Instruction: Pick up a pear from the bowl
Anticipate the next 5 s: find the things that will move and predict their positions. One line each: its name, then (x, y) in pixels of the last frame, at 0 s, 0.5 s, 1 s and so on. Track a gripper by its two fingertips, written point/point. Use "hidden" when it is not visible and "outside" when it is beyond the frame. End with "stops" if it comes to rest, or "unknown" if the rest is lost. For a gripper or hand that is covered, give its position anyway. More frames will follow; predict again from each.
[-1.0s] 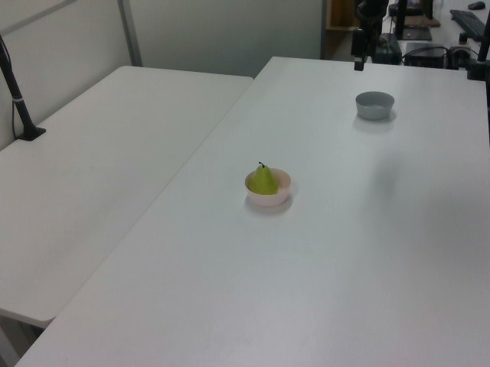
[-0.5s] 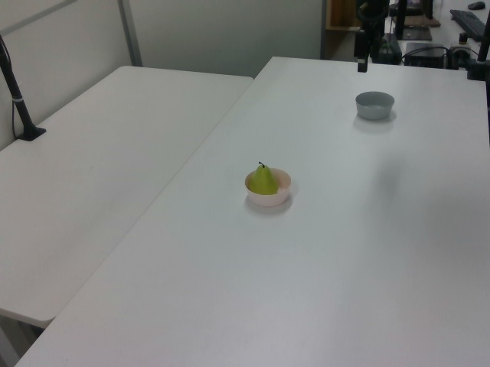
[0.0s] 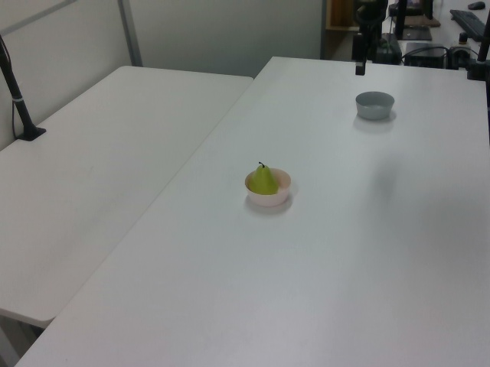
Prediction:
green pear: (263, 182) (263, 182) (263, 182) (263, 182) (263, 182) (263, 181) (260, 172) (268, 145) (302, 111) (320, 118) (323, 140)
robot gripper: (360, 74)/(371, 60) (315, 105)/(331, 89) (280, 141)/(298, 123) (263, 172)/(281, 153) (260, 189)/(276, 170) (262, 191)/(273, 176) (258, 181)/(269, 167) (266, 153)/(277, 140) (300, 119)/(311, 105) (318, 126)/(328, 113) (320, 147)/(330, 133)

